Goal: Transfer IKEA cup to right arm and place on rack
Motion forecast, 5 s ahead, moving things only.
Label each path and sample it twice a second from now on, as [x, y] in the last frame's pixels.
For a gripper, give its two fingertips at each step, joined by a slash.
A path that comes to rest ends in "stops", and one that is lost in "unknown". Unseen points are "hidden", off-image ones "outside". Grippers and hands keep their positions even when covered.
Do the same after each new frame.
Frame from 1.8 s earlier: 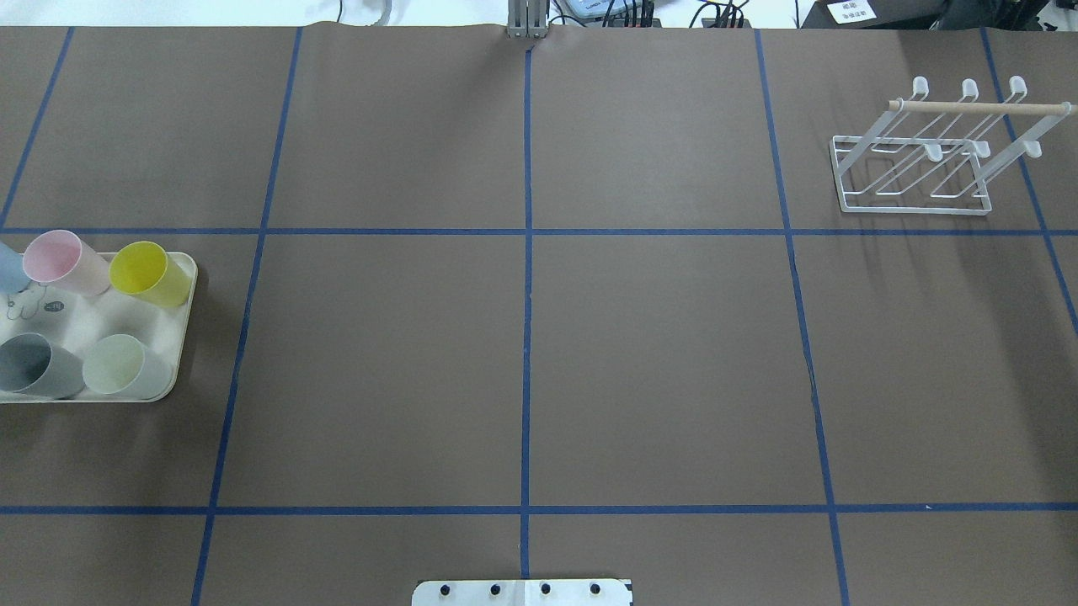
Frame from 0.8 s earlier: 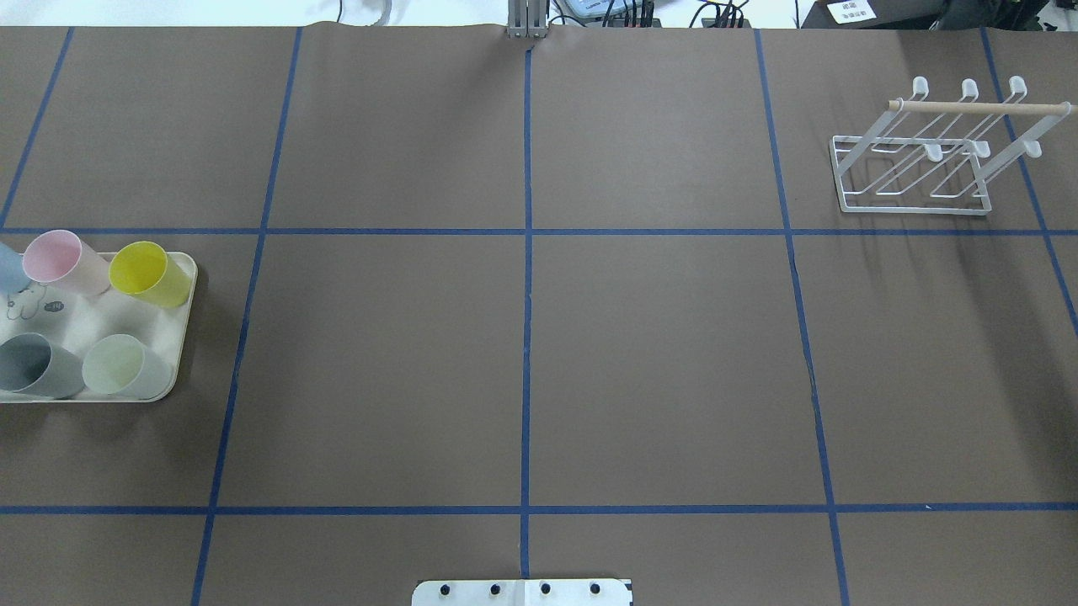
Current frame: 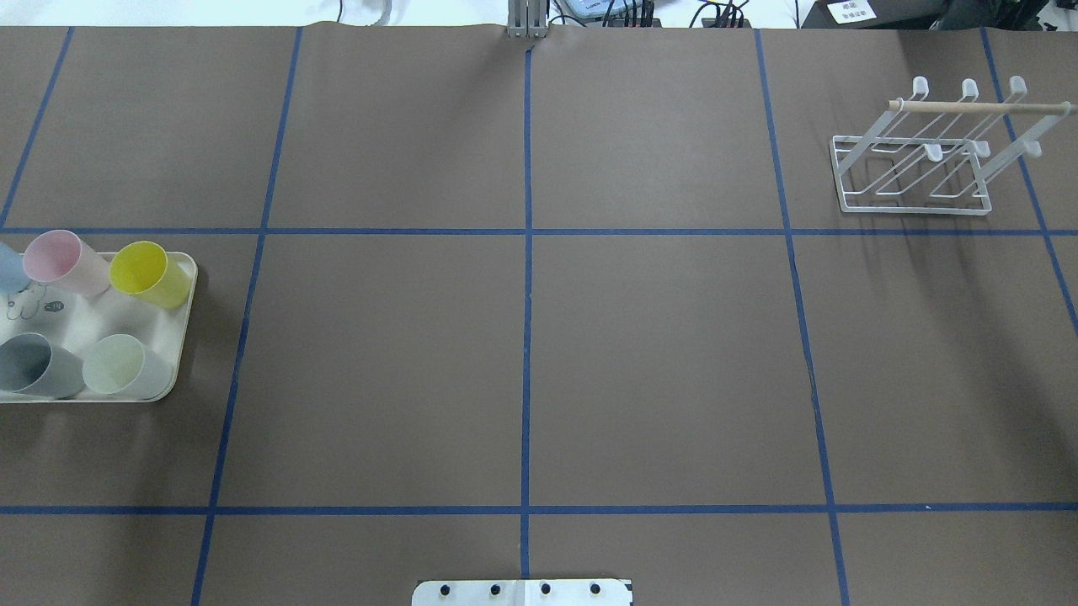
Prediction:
light blue cup: hidden hidden hidden hidden hidden hidden hidden hidden [40, 118] [143, 127] [272, 136]
robot's left gripper: outside outside outside outside outside outside outside outside outside [151, 152]/[153, 150] [282, 172]/[284, 171]
robot's right gripper: outside outside outside [1076, 121]/outside [1064, 124]/outside [1059, 125]/outside [1058, 123]/outside [1053, 121]/outside [1029, 111]/outside [985, 93]/[1048, 93] [926, 74]/[982, 93]

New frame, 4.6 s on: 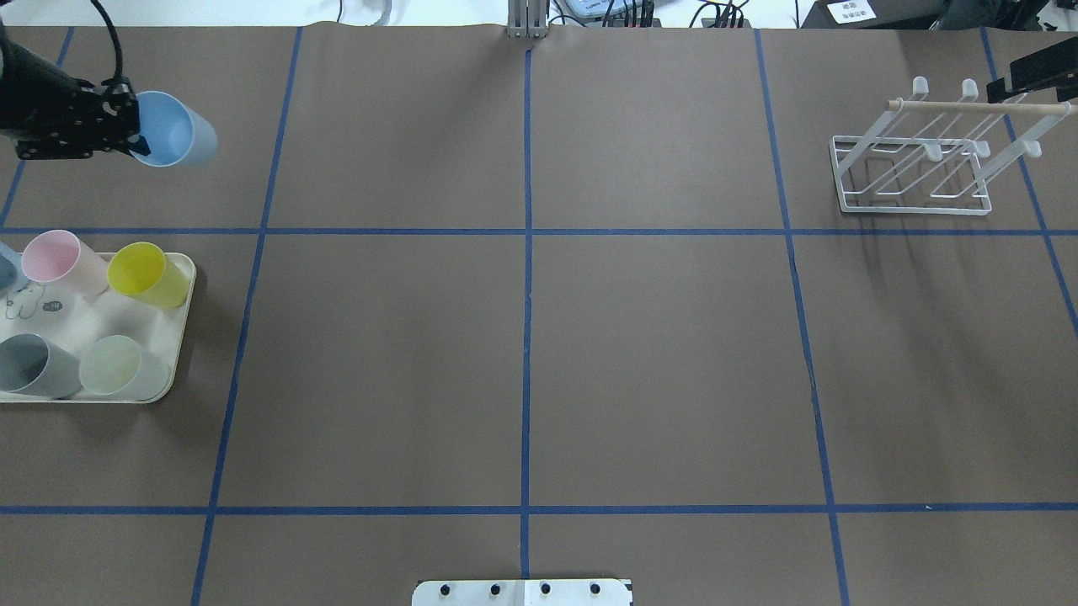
light blue cup: [172, 130] [305, 139] [403, 137] [425, 112] [448, 88] [472, 70] [504, 76] [536, 82] [564, 89] [590, 101] [602, 105]
robot's left gripper: [185, 156]/[187, 154] [313, 176]/[315, 174] [402, 169]/[404, 167] [456, 137]/[457, 134] [468, 110]/[468, 107] [466, 101]/[465, 98] [486, 104]/[485, 100] [547, 127]/[546, 123] [576, 133]/[575, 130] [600, 145]/[600, 142] [611, 145]/[610, 142]
robot's right gripper: [972, 87]/[1035, 90] [902, 73]/[955, 97] [787, 78]/[824, 124] [714, 58]/[745, 119] [663, 20]/[689, 98] [629, 38]/[646, 120] [628, 31]/[640, 116] [624, 38]/[637, 121] [617, 49]/[631, 131] stops

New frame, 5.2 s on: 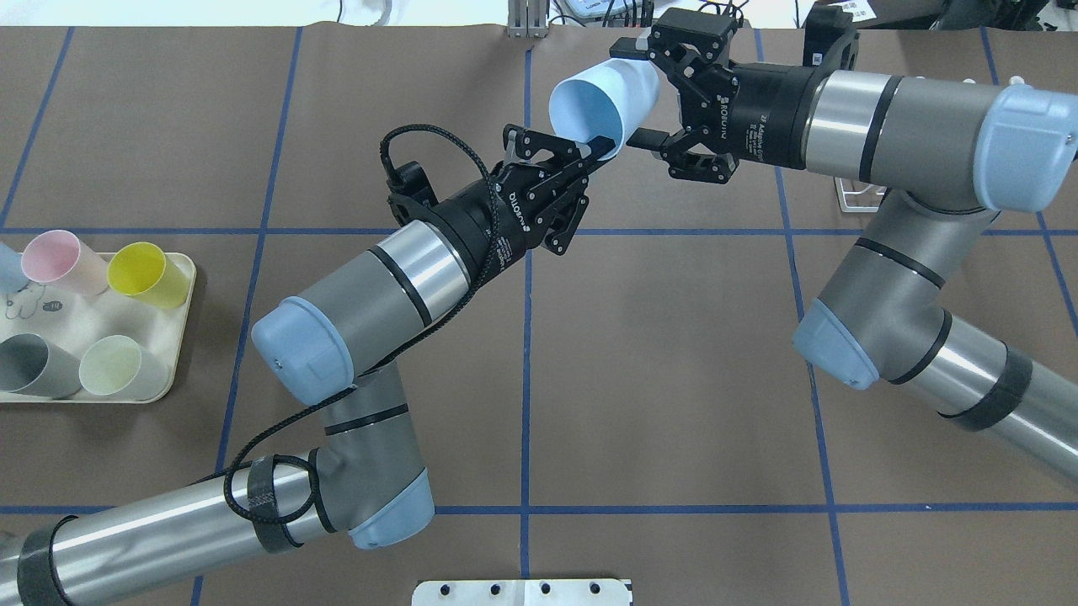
light blue cup: [605, 106] [608, 106] [613, 107] [613, 108] [616, 100] [644, 69] [711, 28] [768, 17] hidden hidden hidden
robot's left gripper: [611, 146]/[610, 143] [612, 148]/[612, 145] [618, 148]/[618, 144] [622, 155]/[621, 149] [623, 186]/[610, 119] [619, 193]/[602, 110] [606, 179]/[602, 101] [579, 187]/[618, 131] [513, 180]/[576, 138] [472, 177]/[543, 144] [467, 178]/[537, 146]
robot's right gripper: [614, 53]/[629, 133] [614, 51]/[629, 132] [615, 51]/[629, 132] [611, 59]/[621, 119] [608, 55]/[618, 112] [647, 11]/[654, 69] outside/[755, 11] outside outside outside outside

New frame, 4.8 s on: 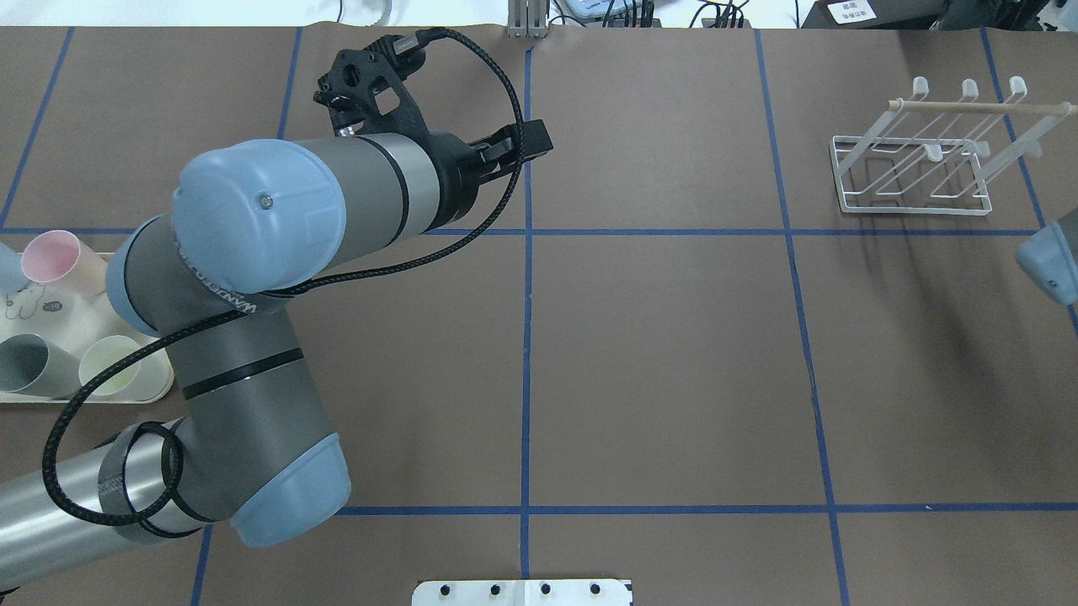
light blue cup: hidden hidden [1045, 47] [1036, 56] [1029, 64] [1021, 72] [1016, 77] [1001, 94] [991, 106] stops
robot's left gripper: [468, 178]/[538, 145] [468, 179]/[538, 146] [468, 179]/[538, 146] [467, 179]/[537, 147] [468, 180]/[538, 148] [469, 182]/[538, 150] [470, 187]/[540, 155] [472, 189]/[541, 157] [471, 187]/[540, 156] [440, 161]/[512, 132] [340, 122]/[421, 109]
robot's right gripper: outside outside [1051, 2]/outside [1038, 18]/outside [1028, 31]/outside [1021, 40]/[1074, 45] [1018, 43]/[1070, 48] [1006, 41]/outside [1002, 24]/[1076, 32] outside outside

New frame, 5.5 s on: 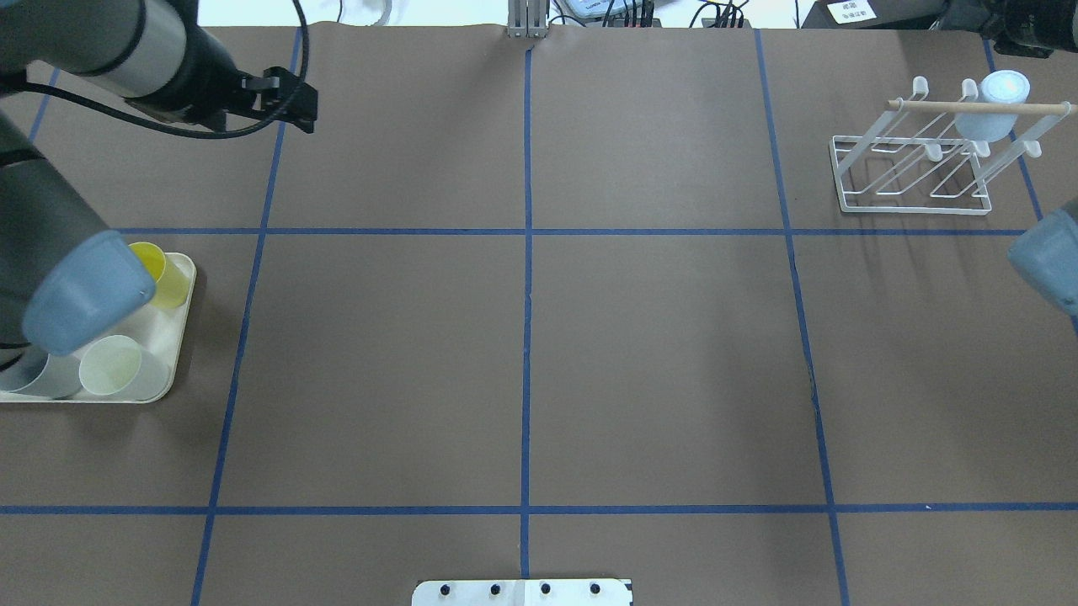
robot's left gripper: [180, 127]/[260, 131] [17, 120]/[87, 135] outside outside outside outside outside outside outside outside outside
robot's right gripper: outside/[940, 24] [843, 1]/[875, 67] [776, 53]/[810, 114] [747, 82]/[780, 139] [742, 88]/[774, 144] [740, 90]/[773, 146] stops

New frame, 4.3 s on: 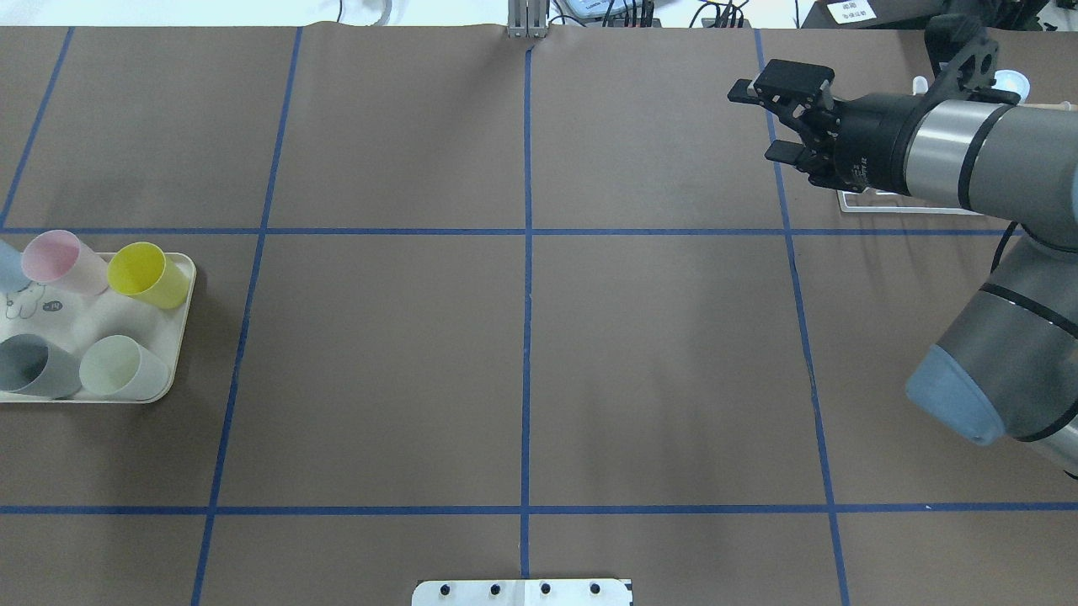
light blue cup: [3, 268] [3, 268] [3, 268] [3, 268] [3, 268] [3, 268] hidden hidden [20, 72] [81, 69] [247, 68]
robot's left gripper: outside outside outside outside outside outside outside outside outside [66, 73]/[68, 72] [236, 80]/[237, 79]

